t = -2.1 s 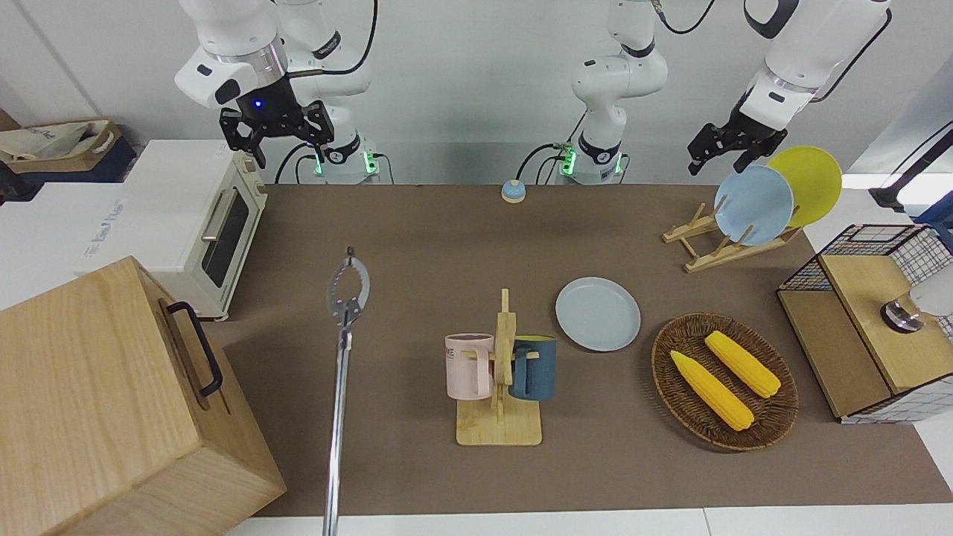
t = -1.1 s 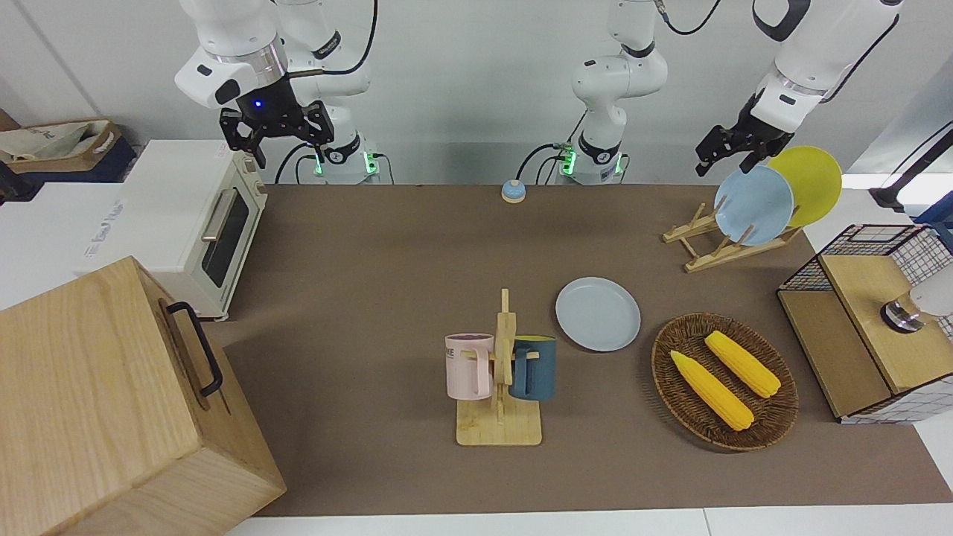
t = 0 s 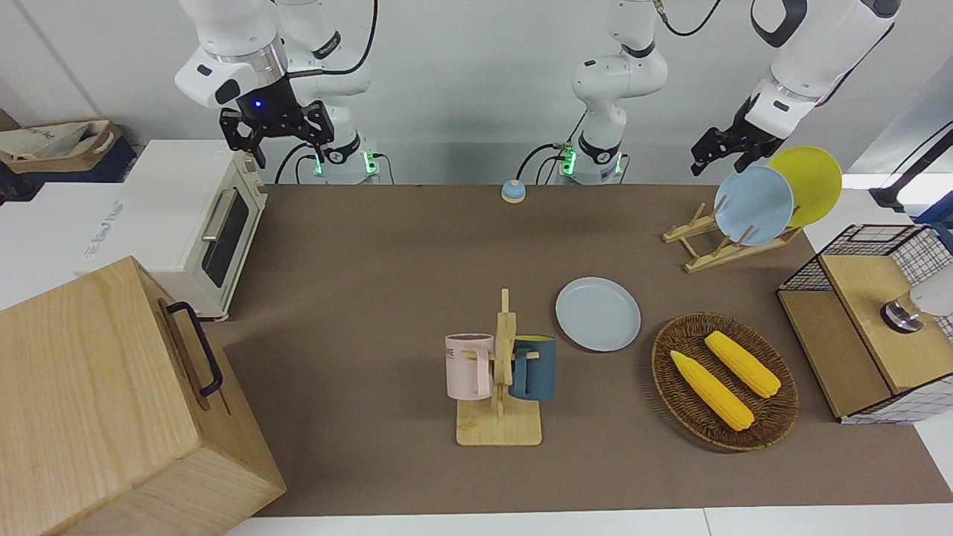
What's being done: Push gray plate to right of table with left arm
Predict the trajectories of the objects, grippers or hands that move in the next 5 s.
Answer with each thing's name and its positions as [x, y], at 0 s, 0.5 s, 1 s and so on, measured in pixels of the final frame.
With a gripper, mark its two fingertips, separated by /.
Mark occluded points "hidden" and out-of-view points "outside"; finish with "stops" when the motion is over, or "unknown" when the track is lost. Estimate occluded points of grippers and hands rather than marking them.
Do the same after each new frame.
robot's left gripper: [695, 175]/[735, 171] [691, 188]/[730, 184] [682, 208]/[717, 197] [666, 230]/[696, 213] [644, 250]/[671, 230] [630, 266]/[654, 246] [618, 278]/[639, 258] [604, 287]/[624, 267] [595, 296]/[614, 276] [600, 295]/[609, 286] [604, 293]/[607, 289]

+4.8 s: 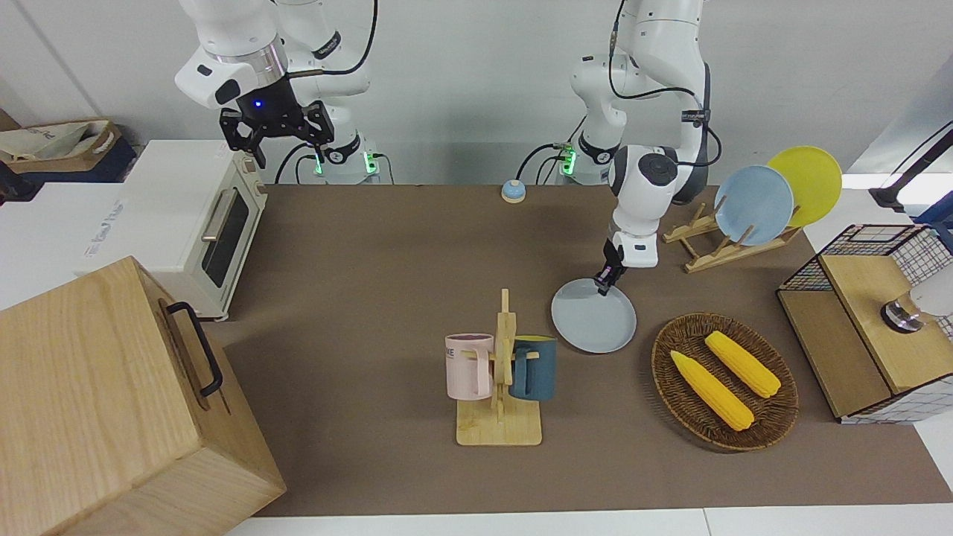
gray plate: [593, 316] [570, 313] [548, 311] [501, 304] [456, 298] [427, 294] stops
robot's left gripper: [604, 293]/[607, 289] [600, 292]/[601, 291] [552, 285]/[553, 284] [506, 279]/[507, 278] [469, 270]/[470, 269] [448, 271]/[449, 270] [445, 270]/[446, 269] [439, 274]/[449, 264] [437, 278]/[458, 255] [454, 283]/[482, 260] [487, 274]/[523, 256]

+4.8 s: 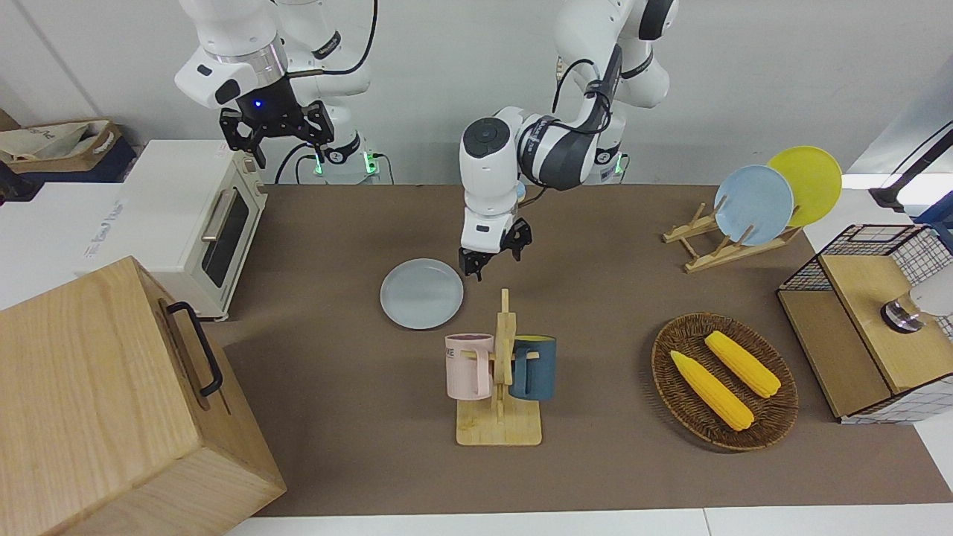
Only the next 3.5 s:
robot's left gripper: [470, 283]/[503, 262] [511, 268]/[550, 252] [566, 254]/[610, 245] [637, 236]/[684, 230] [683, 211]/[732, 209] [669, 183]/[716, 182] [664, 162]/[709, 160] [663, 159]/[708, 158]

